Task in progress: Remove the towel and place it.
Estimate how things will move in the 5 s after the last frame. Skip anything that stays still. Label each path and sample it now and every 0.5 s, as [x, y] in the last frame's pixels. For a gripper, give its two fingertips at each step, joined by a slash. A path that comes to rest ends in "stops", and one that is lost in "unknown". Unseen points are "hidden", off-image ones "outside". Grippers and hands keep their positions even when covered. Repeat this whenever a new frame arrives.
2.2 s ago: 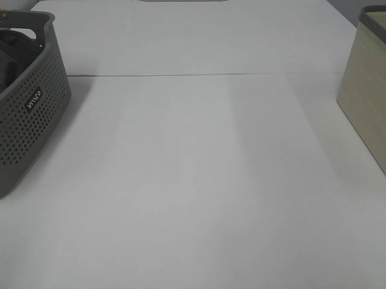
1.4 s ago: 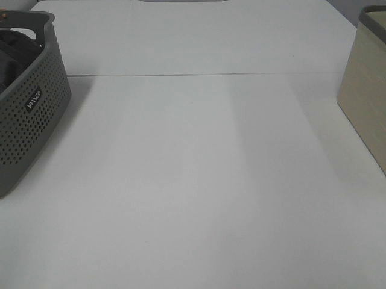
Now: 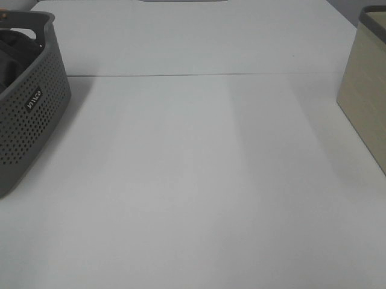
dark grey towel: [14, 57] [14, 57] [14, 57] [14, 57] [14, 57] [14, 57] [14, 57] [14, 57] [14, 57] [14, 56] [11, 45]

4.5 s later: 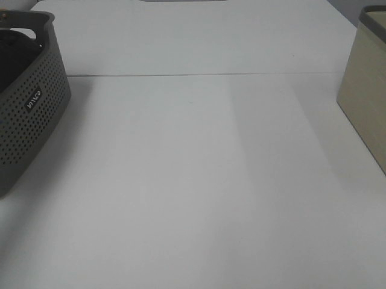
dark grey towel: [14, 56] [11, 45] [54, 50] [101, 56] [143, 60] [148, 53] [149, 51] [151, 51] [156, 62] [162, 71] [139, 39]
right gripper: outside outside outside outside [323, 109]/[323, 95] [218, 85]/[216, 73] [201, 113]/[200, 101] [207, 112]/[204, 99] [228, 119]/[229, 113] [251, 120]/[256, 123] outside

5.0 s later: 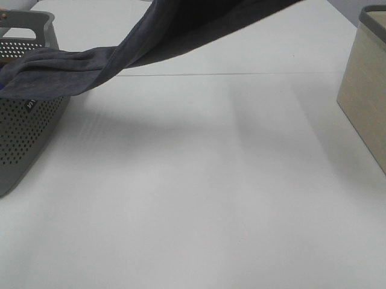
dark grey towel: [139, 39] [151, 41] [162, 43] [175, 48] [189, 53] [191, 53] [178, 48] [180, 47] [194, 47] [197, 49] [197, 47]

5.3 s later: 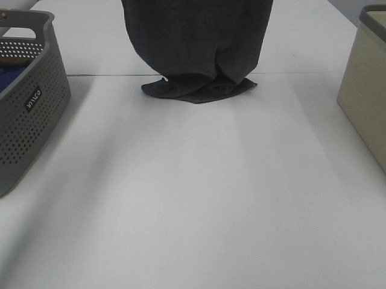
dark grey towel: [197, 46] [196, 46] [184, 49] [185, 105] [192, 159] [199, 195] [203, 207] [206, 208] [208, 208] [211, 208] [212, 208]
left gripper: outside outside outside [31, 116]/[39, 111] [31, 176]/[39, 171] outside outside outside outside outside outside
right gripper: outside outside outside [361, 96]/[364, 104] [363, 146]/[367, 153] outside outside outside outside outside [331, 190]/[341, 205]

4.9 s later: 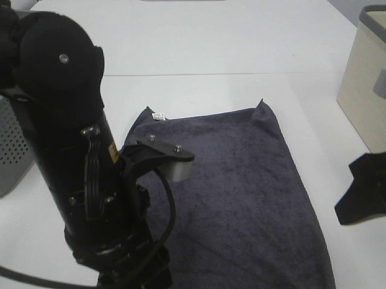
left gripper: outside outside [62, 124]/[99, 131] [74, 113]/[117, 117] [103, 108]/[143, 110] [117, 114]/[152, 112] [123, 121]/[154, 115] [126, 120]/[156, 113] [130, 120]/[159, 114] [144, 121]/[164, 118] [149, 121]/[156, 118]
right gripper: [336, 208]/[341, 223] [317, 141]/[339, 153] [300, 79]/[337, 90] [285, 77]/[329, 90] [265, 79]/[304, 91] [255, 87]/[290, 97] [250, 98]/[281, 106] [249, 110]/[278, 117] [250, 111]/[276, 114] [251, 113]/[270, 112] [255, 115]/[263, 115]

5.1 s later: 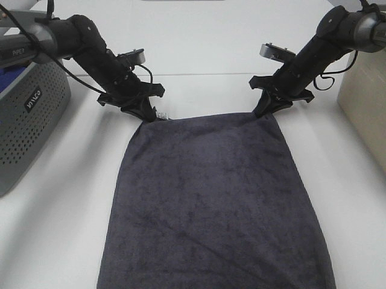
dark grey towel: [212, 209] [212, 209] [213, 209] [213, 202] [208, 192] [203, 183] [203, 179] [203, 185] [203, 189] stops
left gripper: [150, 121]/[154, 119] [150, 121]/[154, 118] [151, 117]/[156, 114] [150, 102]/[155, 100] [148, 77]/[153, 74] [145, 56]/[150, 54] [148, 53]/[153, 49] [149, 64]/[154, 59] [148, 73]/[154, 67] [146, 77]/[153, 65] [146, 78]/[152, 65]
right gripper: [256, 116]/[261, 116] [254, 116]/[259, 116] [254, 112]/[259, 113] [255, 93]/[260, 95] [250, 72]/[254, 73] [252, 53]/[255, 56] [255, 48]/[258, 52] [250, 61]/[254, 65] [247, 69]/[252, 72] [246, 63]/[253, 70] [244, 61]/[252, 70]

